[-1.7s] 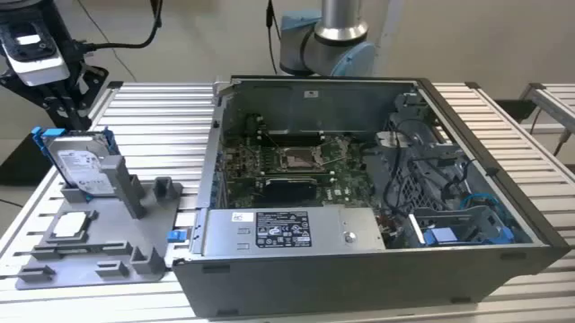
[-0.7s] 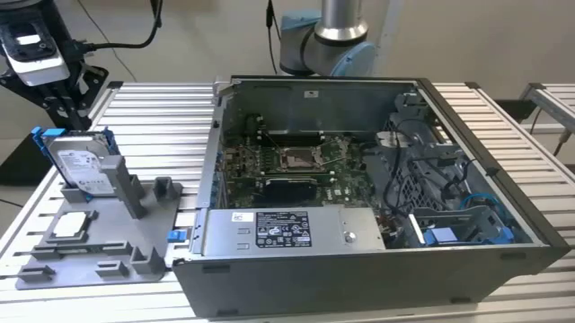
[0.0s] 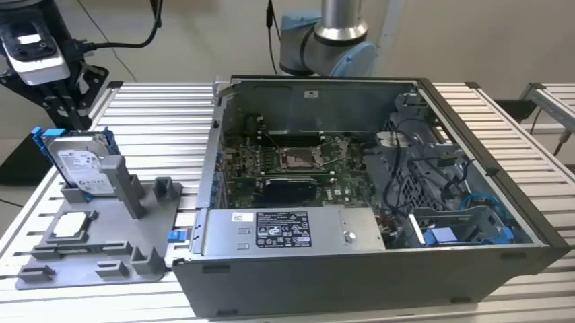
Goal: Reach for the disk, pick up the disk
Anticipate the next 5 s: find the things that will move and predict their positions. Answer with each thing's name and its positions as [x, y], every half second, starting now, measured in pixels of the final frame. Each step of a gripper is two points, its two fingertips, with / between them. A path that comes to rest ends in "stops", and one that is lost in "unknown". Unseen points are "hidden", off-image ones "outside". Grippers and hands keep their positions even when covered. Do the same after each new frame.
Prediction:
gripper: [87, 128]/[87, 128] [86, 122]/[86, 122] [72, 121]/[72, 121] [57, 122]/[57, 122] [49, 123]/[49, 123] [53, 124]/[53, 124] stops

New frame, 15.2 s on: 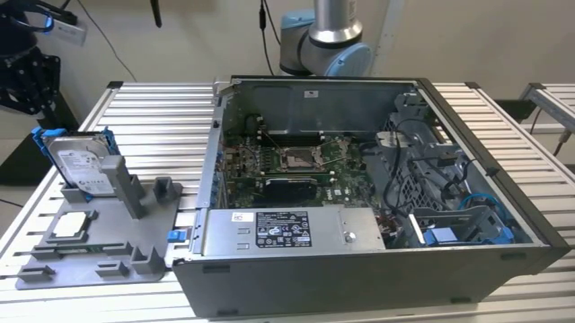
gripper: [53, 129]/[53, 129] [54, 128]/[54, 128] [67, 107]/[31, 139] [69, 110]/[34, 142] [68, 114]/[38, 147] [70, 118]/[42, 151] [71, 122]/[45, 155] [73, 126]/[48, 160] [76, 130]/[51, 164] stops

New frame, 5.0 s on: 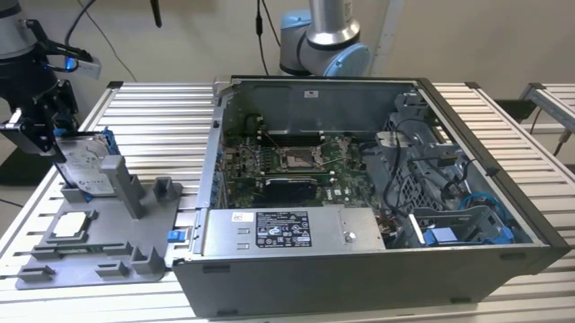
gripper: [78, 133]/[54, 166] [80, 135]/[57, 169] [82, 139]/[60, 172] [84, 142]/[63, 176] [85, 144]/[63, 178] [84, 152]/[69, 174] [79, 165]/[79, 165] [78, 164]/[78, 164] [78, 164]/[78, 164] [77, 163]/[77, 163] [75, 159]/[75, 159]

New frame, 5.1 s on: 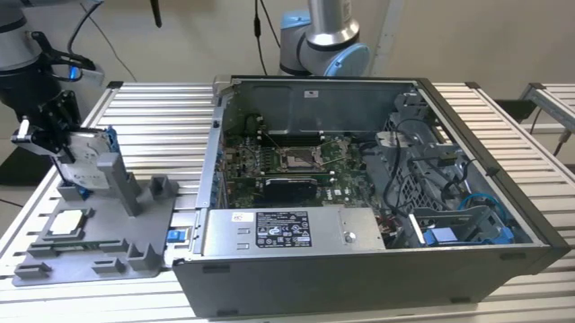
hard disk in blue caddy: [84, 159] [81, 153] [79, 147] [76, 140] [74, 133] [71, 125] [67, 116] [63, 105] [58, 94] [53, 84] [50, 77]
gripper: [75, 159]/[75, 159] [71, 153]/[71, 153] [67, 147]/[67, 147] [63, 140]/[63, 140] [61, 134]/[61, 134] [58, 127]/[58, 127] [53, 117]/[53, 117] [47, 106]/[47, 106] [39, 93]/[39, 93] [32, 81]/[32, 81] [31, 74]/[31, 74]

